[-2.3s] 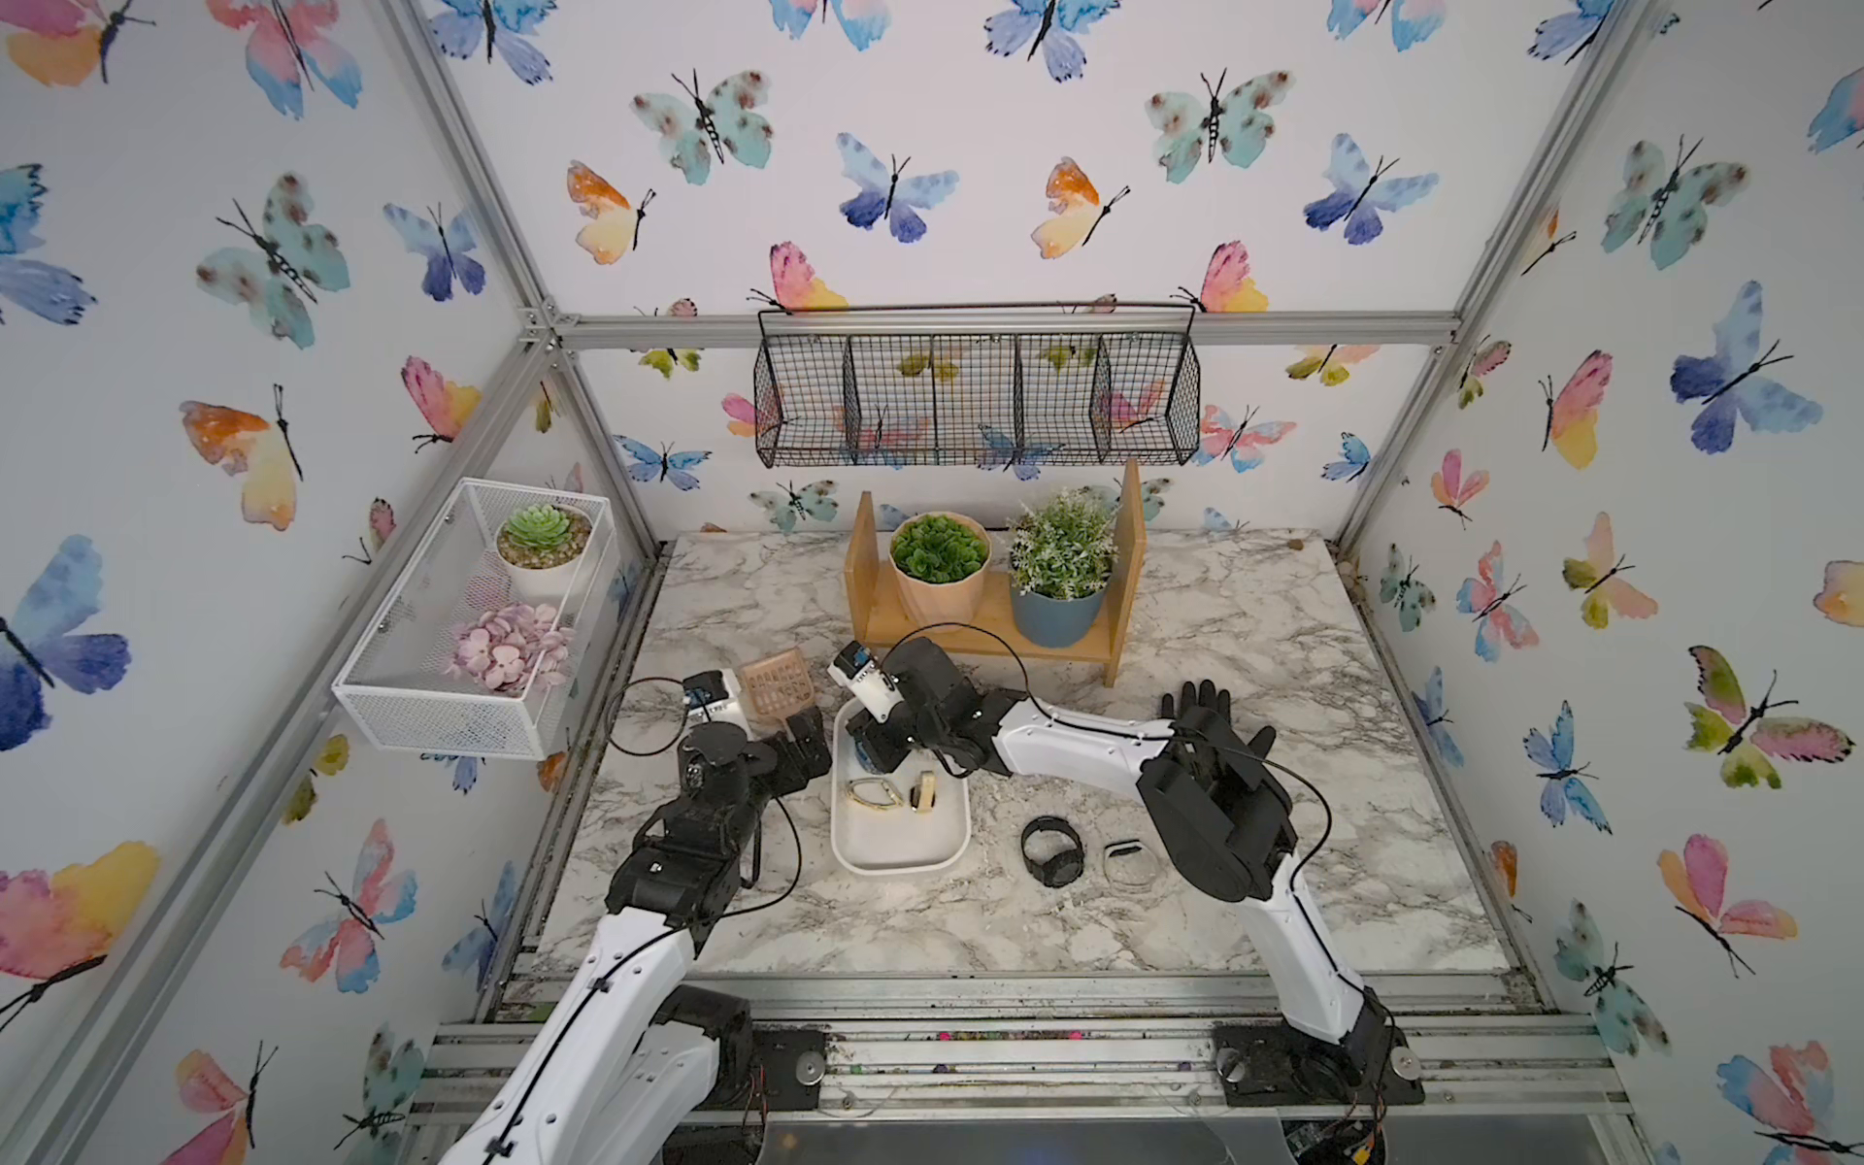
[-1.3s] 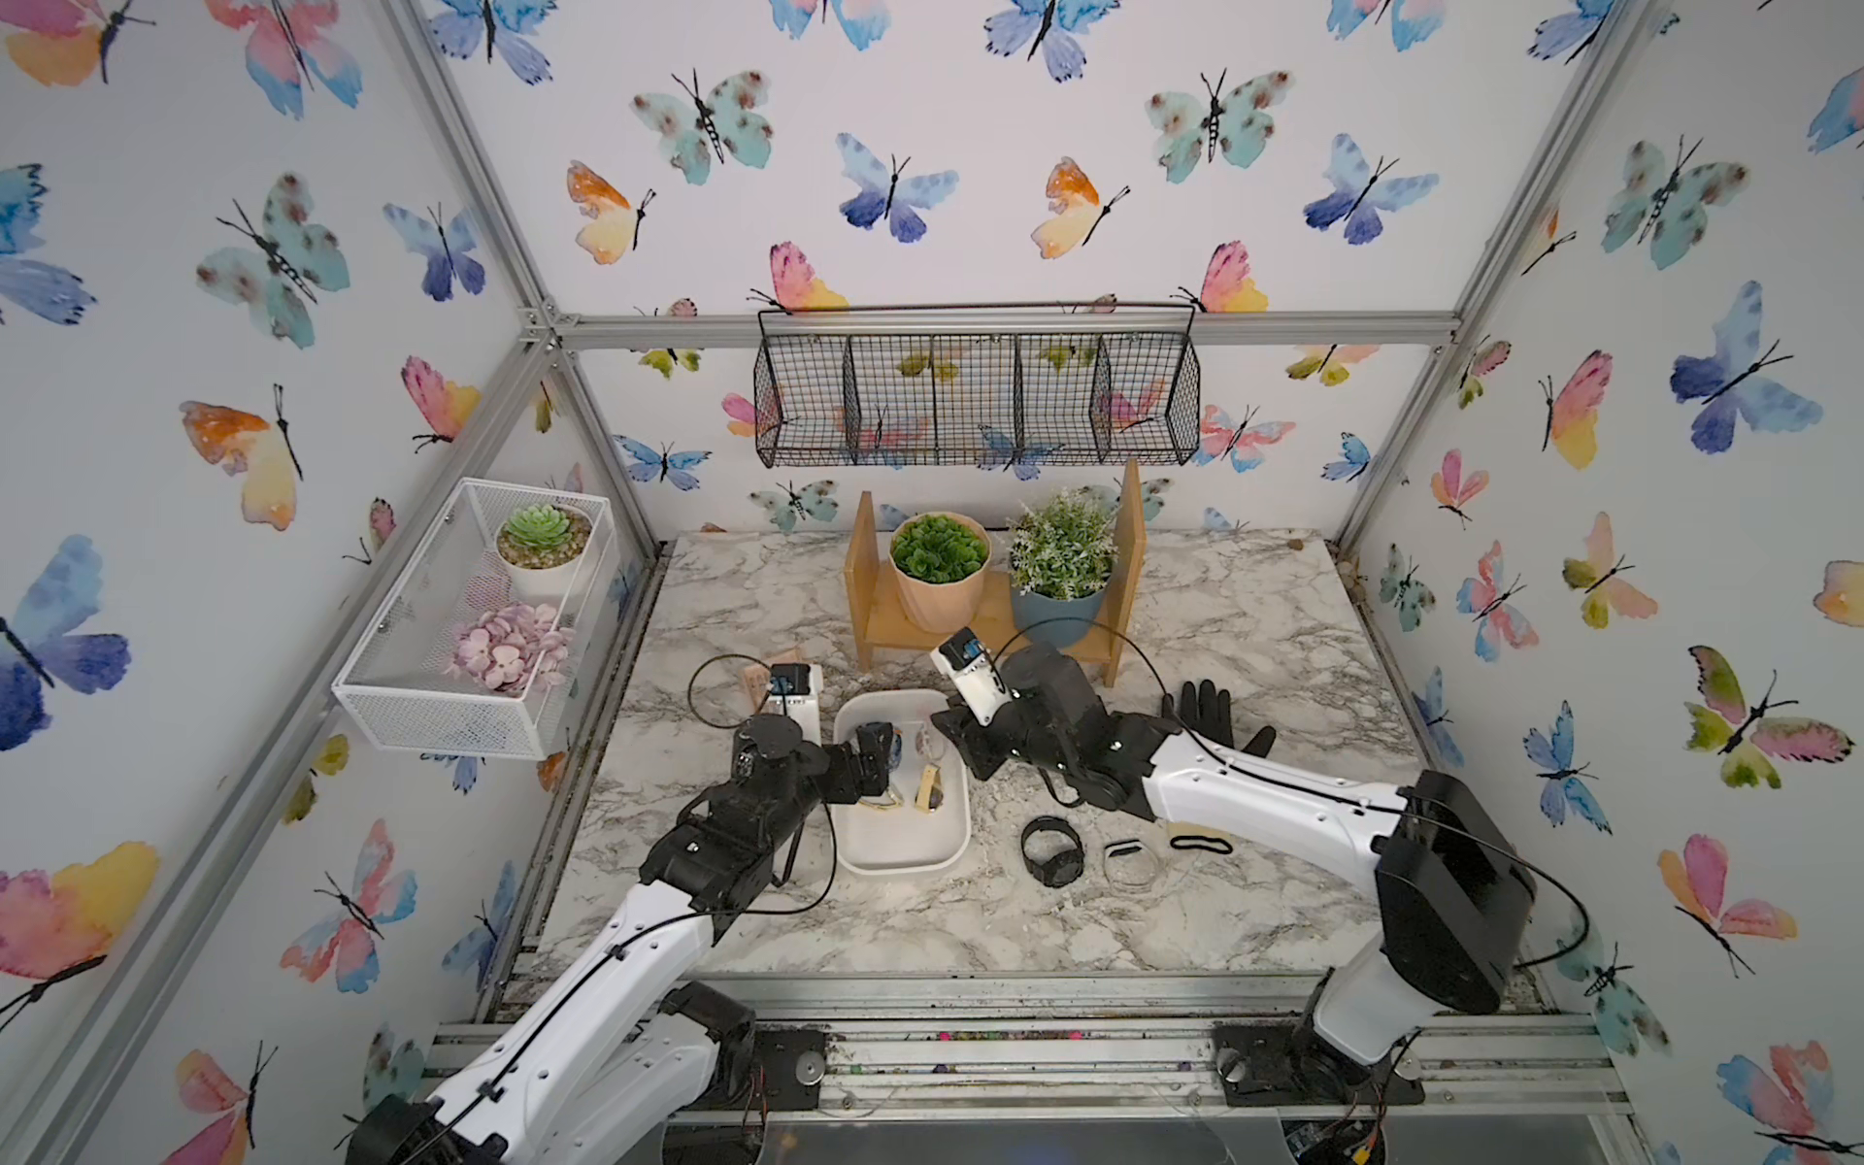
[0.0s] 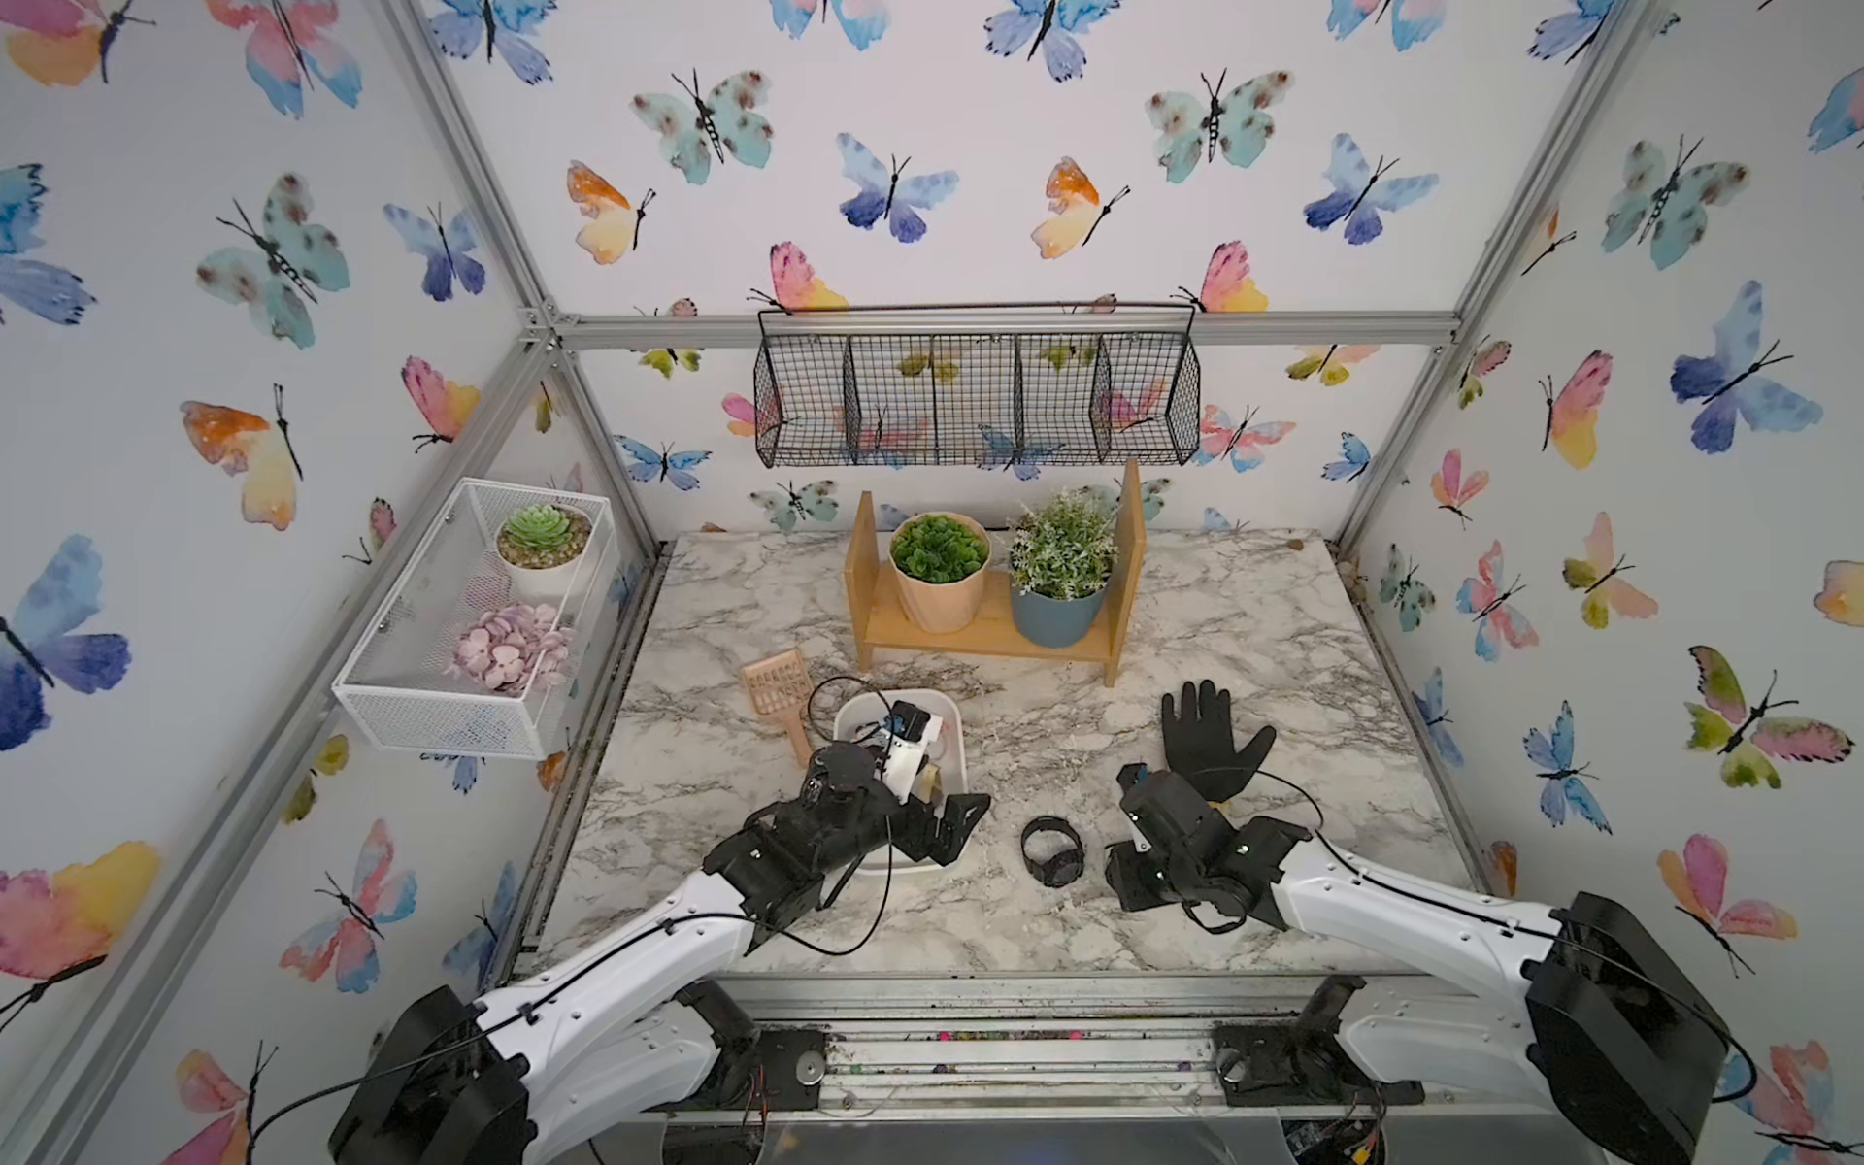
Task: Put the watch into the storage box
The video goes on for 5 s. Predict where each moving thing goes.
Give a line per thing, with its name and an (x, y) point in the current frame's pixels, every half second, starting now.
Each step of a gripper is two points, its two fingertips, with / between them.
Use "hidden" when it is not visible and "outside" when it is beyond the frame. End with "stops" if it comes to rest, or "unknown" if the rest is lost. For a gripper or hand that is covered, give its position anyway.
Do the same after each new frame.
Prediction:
left gripper: (987, 795)/(950, 859) (995, 796)/(954, 859) (993, 791)/(953, 857) (975, 774)/(941, 842) (888, 709)/(881, 769) (832, 698)/(840, 751) (811, 696)/(823, 747) (816, 697)/(826, 751) (860, 708)/(861, 765) (941, 733)/(925, 794) (972, 759)/(950, 818)
right gripper: (1121, 903)/(1107, 853) (1117, 903)/(1104, 860) (1117, 897)/(1106, 855) (1111, 879)/(1101, 834) (1041, 827)/(1020, 774) (933, 871)/(897, 819) (895, 897)/(859, 852) (897, 891)/(853, 845) (951, 870)/(906, 819) (1048, 843)/(1018, 793) (1080, 842)/(1061, 800)

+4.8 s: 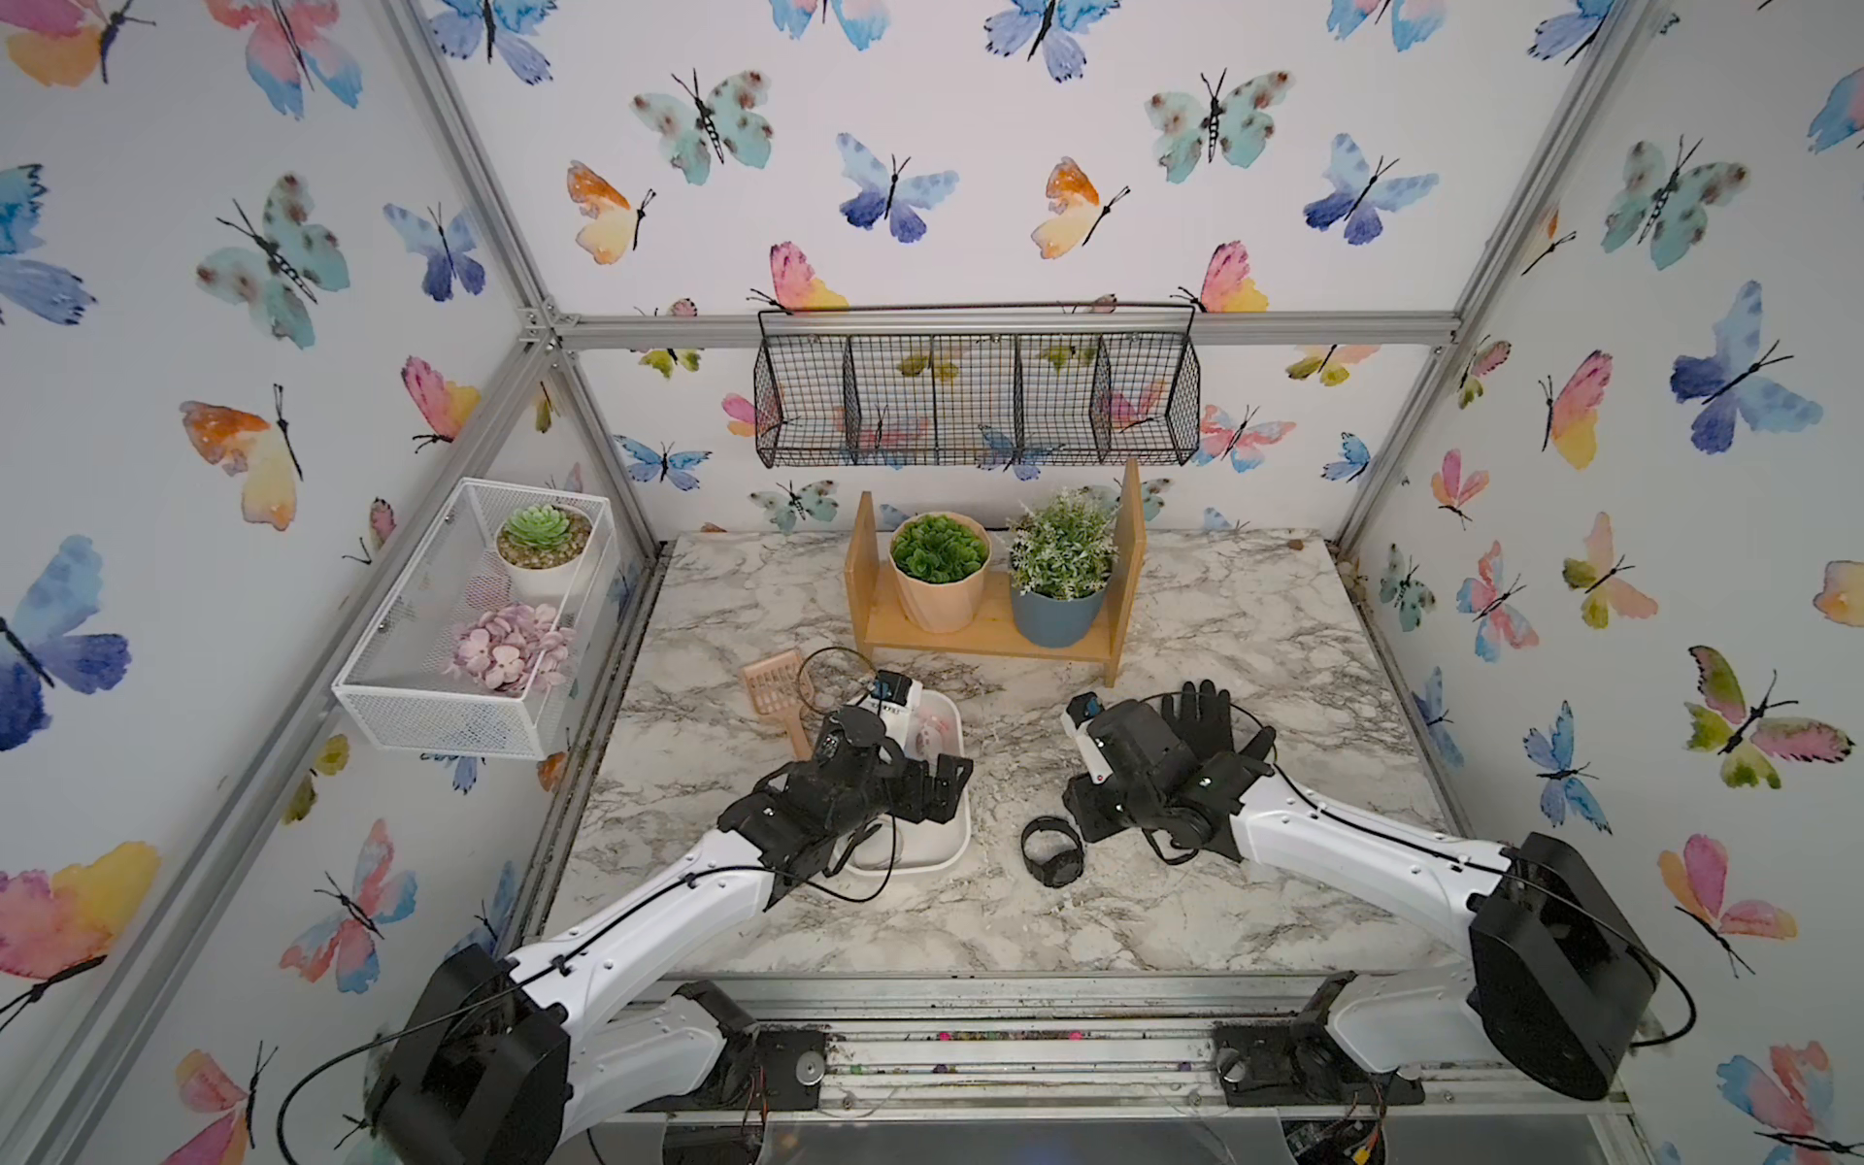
chunky black watch: (1051, 850) (1051, 850) (1051, 850) (1048, 833) (976, 774) (918, 809) (920, 823) stops
left gripper: (973, 760)/(950, 818) (970, 758)/(950, 816) (967, 760)/(947, 818) (967, 757)/(944, 815) (907, 722)/(897, 780) (880, 720)/(877, 775) (879, 720)/(877, 776) (874, 706)/(877, 764) (814, 698)/(827, 753) (767, 712)/(790, 767) (775, 709)/(797, 770)
right gripper: (1084, 839)/(1063, 795) (1074, 849)/(1058, 810) (1069, 850)/(1057, 818) (1069, 842)/(1057, 807) (1007, 797)/(987, 751) (946, 829)/(926, 786) (944, 836)/(925, 797) (949, 817)/(913, 768) (1066, 766)/(1037, 703) (1189, 760)/(1180, 697) (1231, 794)/(1221, 732)

